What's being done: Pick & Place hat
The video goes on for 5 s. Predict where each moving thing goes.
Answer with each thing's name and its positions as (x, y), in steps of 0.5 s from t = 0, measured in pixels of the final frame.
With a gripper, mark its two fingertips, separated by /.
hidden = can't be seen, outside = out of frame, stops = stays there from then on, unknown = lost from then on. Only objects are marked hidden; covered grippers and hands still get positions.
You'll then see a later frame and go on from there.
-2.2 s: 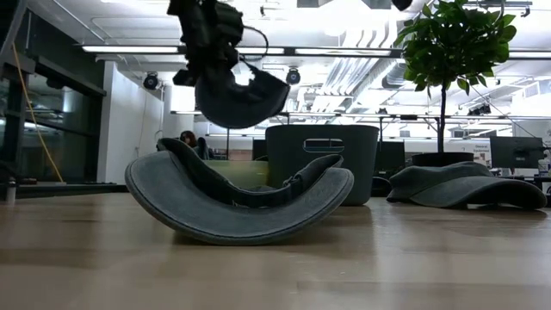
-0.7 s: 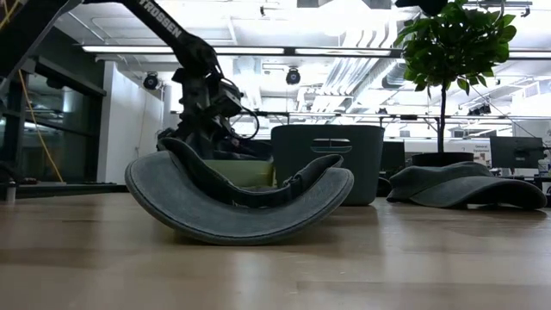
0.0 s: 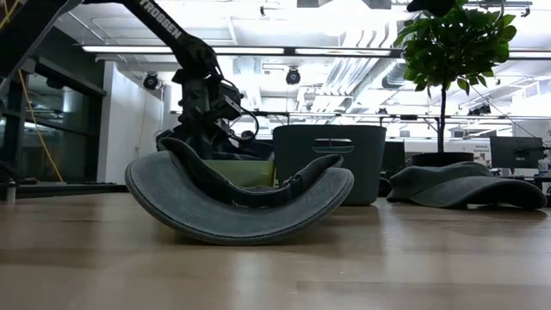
robot's left gripper: (195, 164)/(202, 161) (191, 154)/(209, 145) (197, 135)/(216, 126) (185, 126)/(203, 124) (205, 104)/(218, 103) (244, 111)/(244, 111) (250, 133)/(250, 133) (243, 134)/(243, 134) (240, 134)/(240, 134) (226, 152)/(226, 152) (225, 177)/(225, 177)
robot's right gripper: outside/(406, 8) outside/(407, 9) outside/(407, 8) outside/(407, 8) (418, 2)/(410, 11) (409, 9)/(404, 16) (402, 8)/(401, 16) (402, 11)/(401, 19) stops

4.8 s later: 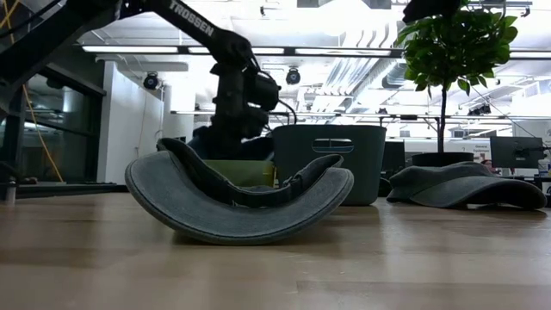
robot's left gripper: (223, 167)/(223, 167) (219, 193)/(219, 193) (225, 186)/(225, 186) (234, 168)/(234, 168) (230, 158)/(230, 158) (228, 152)/(228, 152) (237, 123)/(237, 123) (234, 118)/(234, 118) (245, 101)/(245, 101) (265, 79)/(265, 79) (316, 2)/(316, 2)
robot's right gripper: (403, 13)/(402, 20) (403, 14)/(402, 21) (402, 15)/(402, 21) (400, 19)/(400, 25) (400, 19)/(400, 26) (400, 19)/(400, 26) (404, 20)/(403, 26) outside/(435, 10) outside outside/(547, 63) outside

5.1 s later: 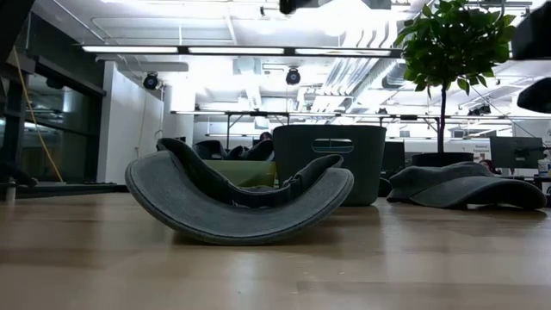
grey-green visor hat: (465, 186) (465, 186) (465, 186) (465, 186) (462, 185) (459, 185) (457, 186) (457, 185) (462, 184) (475, 177) (475, 182)
robot's right gripper: outside outside/(542, 162) (532, 178)/(513, 163) (522, 180)/(499, 164) (508, 200)/(489, 181) (481, 205)/(469, 182) (465, 195)/(457, 173) (461, 205)/(458, 183) (475, 202)/(469, 181) (495, 196)/(494, 194) (484, 176)/(484, 176)

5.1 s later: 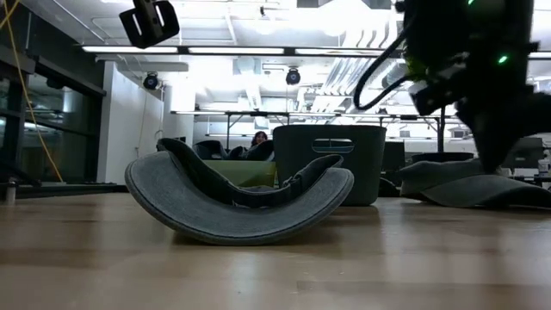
robot's right gripper: (487, 170)/(487, 170) outside/(549, 203) outside/(525, 189) (545, 213)/(520, 189) (527, 208)/(512, 183) (525, 203)/(511, 180) (530, 184)/(530, 184) outside (513, 100)/(515, 102) (469, 135)/(495, 143) (456, 141)/(483, 142)

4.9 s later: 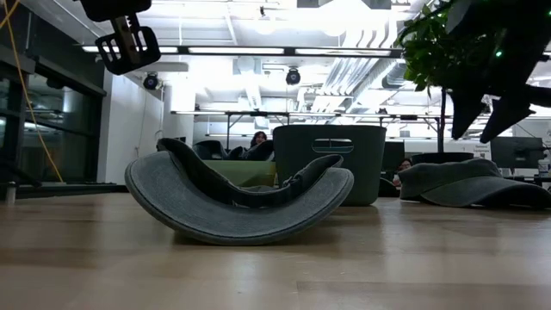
grey-green visor hat: (474, 183) (474, 183) (474, 183) (475, 184) (474, 177) (473, 166) (467, 133) (441, 69) (412, 9) hidden hidden
robot's right gripper: (457, 138)/(483, 140) (457, 160)/(484, 156) (453, 171)/(479, 168) (460, 171)/(473, 170) (466, 172)/(467, 172) (455, 164)/(455, 164) (463, 121)/(463, 121) (446, 56)/(446, 56) outside outside outside

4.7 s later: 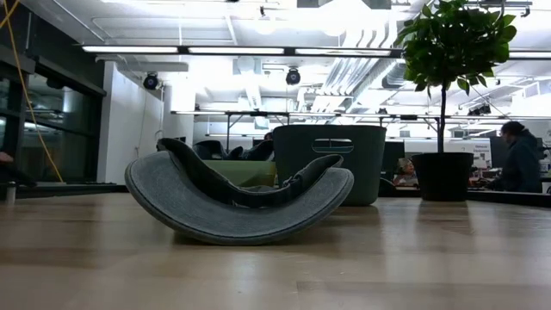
grey-green visor hat: hidden hidden hidden hidden hidden hidden hidden hidden hidden (342, 7) (331, 25)
robot's left gripper: outside outside outside outside outside outside outside outside outside (334, 4)/(334, 3) (313, 31)/(313, 30)

